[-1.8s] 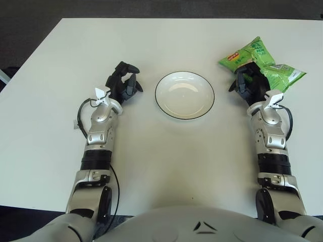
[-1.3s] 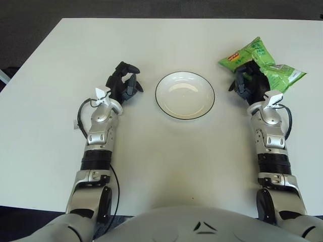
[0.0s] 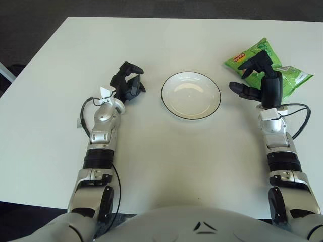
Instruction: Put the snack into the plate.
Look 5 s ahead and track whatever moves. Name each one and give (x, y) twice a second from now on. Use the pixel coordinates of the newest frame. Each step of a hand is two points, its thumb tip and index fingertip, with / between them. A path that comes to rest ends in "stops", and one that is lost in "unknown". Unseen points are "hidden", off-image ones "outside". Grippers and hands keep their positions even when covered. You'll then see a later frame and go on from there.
green chip bag: (267, 69) (265, 68) (271, 67) (272, 67) (274, 67) stops
hand on the right: (230, 85)/(239, 68) (230, 91)/(241, 73) (238, 91)/(248, 70) (243, 88)/(257, 61) (248, 85)/(265, 53) (252, 80)/(271, 44) (255, 73)/(275, 37) (258, 72)/(276, 40) (258, 75)/(276, 47) (259, 77)/(275, 53) (260, 74)/(275, 55)

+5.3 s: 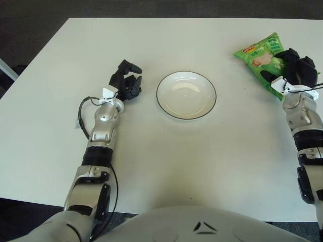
green chip bag: (276, 67) (275, 66) (266, 64) (253, 62) (240, 59) (232, 50) (228, 38) (227, 29) (236, 32) (238, 31) (233, 26)
hand on the right: (261, 73)/(275, 56) (266, 71)/(277, 56) (262, 72)/(273, 56) (252, 61)/(259, 46) (238, 50)/(243, 37) (226, 39)/(231, 28) (221, 28)/(227, 16) (218, 20)/(225, 7) (225, 24)/(233, 12) (226, 23)/(234, 10) (223, 17)/(231, 4)

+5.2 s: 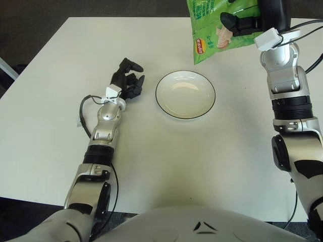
green chip bag: (232, 24) (220, 36) (210, 46) (201, 60) (195, 75) (190, 85) (190, 85) (189, 83) stops
white plate with dark rim: (186, 95) (186, 95) (186, 95) (186, 95) (185, 96) (182, 102) stops
hand on the right: (222, 15)/(229, 2) (217, 25)/(223, 12) (212, 36)/(217, 22) (204, 53)/(207, 40) (199, 69)/(199, 57) (197, 82)/(192, 70) (199, 86)/(184, 73) (201, 77)/(178, 61) (205, 70)/(179, 52) (221, 62)/(187, 27) (231, 43)/(199, 1)

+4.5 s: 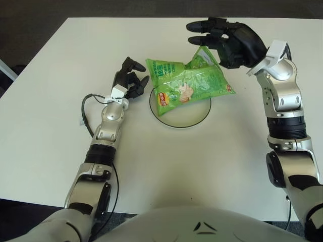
hand on the left: (149, 76)/(145, 70) (149, 76)/(146, 70) (149, 76)/(146, 70) (149, 76)/(146, 70) (149, 76)/(145, 70) (145, 74)/(142, 69) (142, 71)/(139, 67) (140, 70)/(138, 66) (138, 70)/(137, 66) (137, 70)/(136, 66) (139, 70)/(139, 67)
hand on the right: (221, 62)/(187, 27) (231, 43)/(199, 1) (248, 30)/(217, 0) (255, 34)/(237, 0) (258, 24)/(243, 1) (265, 40)/(258, 20) (274, 52)/(267, 35) (265, 68)/(254, 58) (258, 69)/(250, 63) (250, 71)/(247, 68) (246, 72)/(246, 69)

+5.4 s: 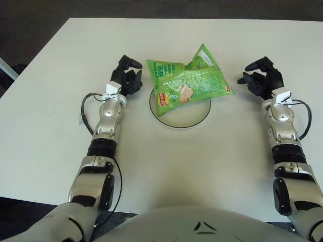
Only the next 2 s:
hand on the left: (141, 71)/(142, 67) (145, 70)/(146, 67) (147, 70)/(149, 67) stops
hand on the right: (244, 73)/(245, 70) (245, 74)/(248, 71) (260, 70)/(263, 64) (279, 65)/(280, 56) (290, 64)/(286, 56)

